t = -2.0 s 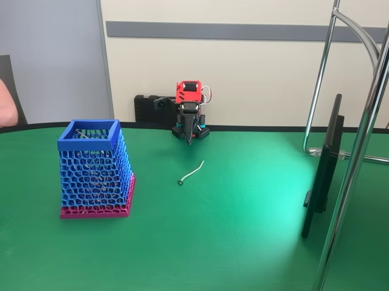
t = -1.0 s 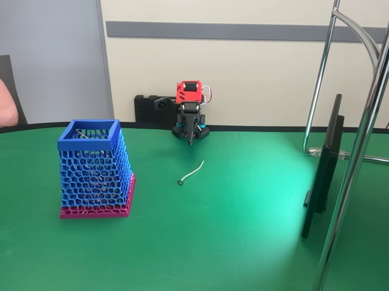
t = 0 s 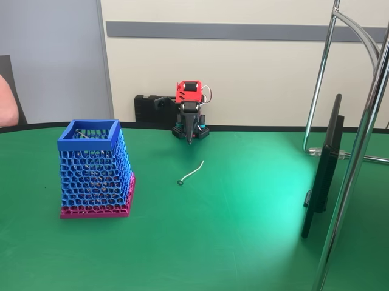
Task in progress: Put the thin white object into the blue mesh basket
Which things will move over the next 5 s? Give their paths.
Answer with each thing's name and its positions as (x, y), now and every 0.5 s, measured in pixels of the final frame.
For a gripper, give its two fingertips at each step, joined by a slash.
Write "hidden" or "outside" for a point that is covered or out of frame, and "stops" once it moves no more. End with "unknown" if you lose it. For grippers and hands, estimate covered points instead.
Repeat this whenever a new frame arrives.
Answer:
gripper: (188, 145)/(188, 145) (186, 146)/(186, 146) (183, 137)/(183, 137) (176, 137)/(176, 137) (172, 156)/(173, 156) (179, 167)/(183, 168) (182, 175)/(187, 176) (182, 179)/(187, 180) (182, 180)/(186, 181) (179, 180)/(183, 181) (177, 180)/(180, 181)

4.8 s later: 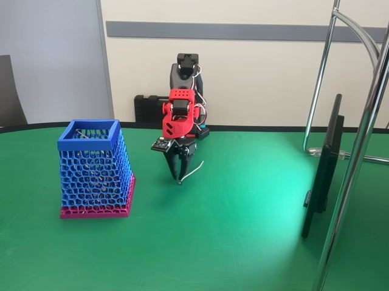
white candle wick with metal tab: (191, 173) (193, 173) (193, 173) (193, 173) (193, 173) (193, 173) (193, 173) (193, 173) (191, 172) (190, 172) (185, 160)
gripper: (176, 180)/(180, 181) (178, 180)/(182, 181) (179, 179)/(183, 180) (179, 176)/(182, 177) (183, 177)/(187, 178) (183, 180)/(186, 181) (185, 181)/(188, 182) (185, 182)/(188, 183) (183, 182)/(186, 183) (182, 182)/(182, 182) (183, 177)/(183, 177)

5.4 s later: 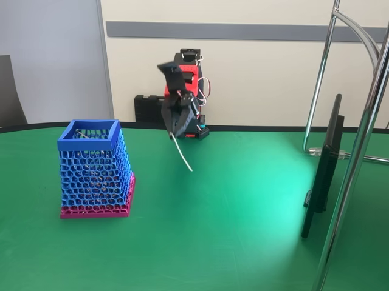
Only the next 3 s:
white candle wick with metal tab: (181, 152) (129, 97) (89, 93) (111, 137) (108, 150) (106, 163) (105, 174)
gripper: (172, 135)/(172, 135) (126, 68)/(126, 68) (86, 65)/(86, 65) (109, 114)/(109, 114) (104, 105)/(104, 105) (149, 113)/(149, 113) (185, 126)/(185, 126)

